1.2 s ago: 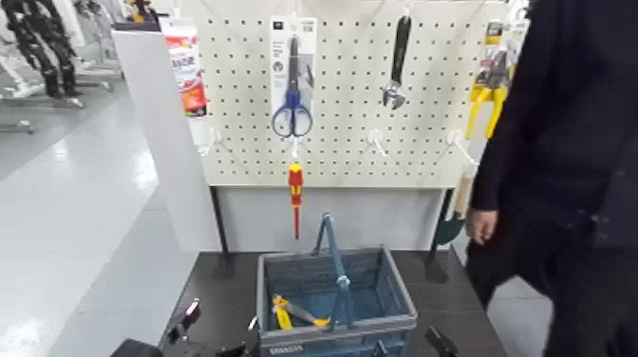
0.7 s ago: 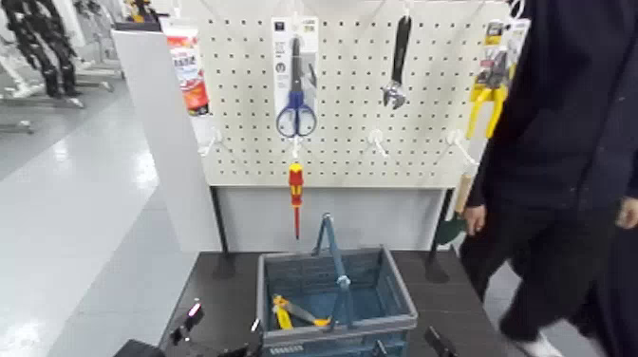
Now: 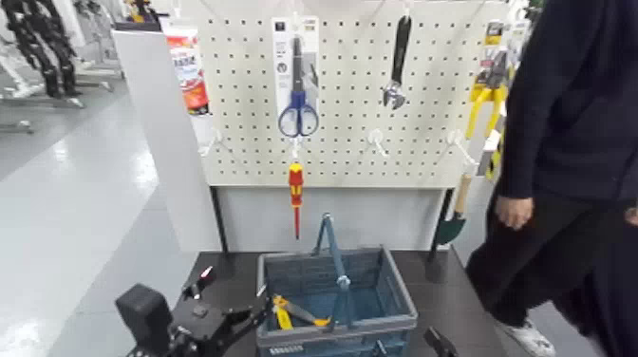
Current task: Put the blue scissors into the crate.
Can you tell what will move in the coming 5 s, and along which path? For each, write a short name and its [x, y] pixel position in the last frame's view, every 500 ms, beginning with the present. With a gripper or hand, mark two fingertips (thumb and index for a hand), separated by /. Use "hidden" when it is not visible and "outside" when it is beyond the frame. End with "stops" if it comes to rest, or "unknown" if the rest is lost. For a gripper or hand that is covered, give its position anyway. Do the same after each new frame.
blue scissors in packaging: [297, 79] [297, 79] [297, 78] [296, 78] [295, 78] [295, 78] [295, 78] [295, 78] [296, 72] [298, 62] [303, 58]
hand on the left: [524, 222]/[516, 228] [552, 228]/[543, 234] [541, 221]/[532, 227] [503, 206]/[495, 211] [483, 204]/[477, 209] [486, 215]/[480, 221] [505, 231]/[497, 236] [511, 233]/[502, 238] [510, 229]/[501, 234] [510, 225]/[501, 230] [510, 223]/[501, 228]
hand on the right: [627, 217]/[634, 223] outside outside outside [608, 253]/[619, 260] outside outside outside outside outside outside
robot's left gripper: [213, 276]/[266, 294] [218, 227]/[264, 248] [218, 185]/[260, 204] [231, 143]/[268, 163] [244, 111]/[279, 134] [256, 84]/[288, 108] [268, 77]/[297, 100] [285, 74]/[304, 89] [296, 77]/[297, 78] [297, 72]/[298, 72] [307, 54]/[308, 55]
robot's right gripper: [377, 350]/[428, 334] [375, 349]/[426, 333] [372, 349]/[423, 333] [370, 347]/[421, 331] [369, 345]/[419, 329] stops

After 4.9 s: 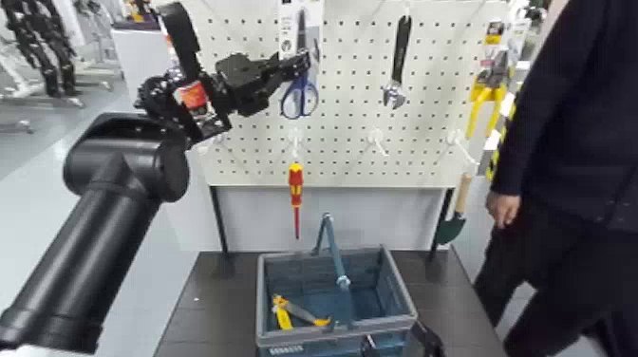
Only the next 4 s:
blue scissors in packaging: [300, 55] [313, 72] [315, 136] [305, 178] [297, 218] [295, 249] [295, 269] [315, 297] [330, 311]
hand on the left: [509, 222]/[500, 227] [513, 224]/[504, 230] [515, 225]/[506, 230] [499, 213]/[493, 219] [481, 211]/[475, 216] [495, 205]/[490, 210] [504, 211]/[498, 216] stops
hand on the right: outside outside outside [629, 312]/[635, 321] [497, 285]/[493, 297] [402, 280]/[412, 298] [396, 291]/[411, 303] [397, 293]/[412, 305] [400, 295]/[415, 307]
robot's left gripper: [305, 56]/[306, 57] [319, 76]/[320, 77] [320, 137]/[320, 138] [309, 178]/[310, 178] [302, 217]/[303, 218] [299, 246]/[299, 246] [301, 264]/[301, 265] [289, 265]/[305, 278] [257, 261]/[293, 286]

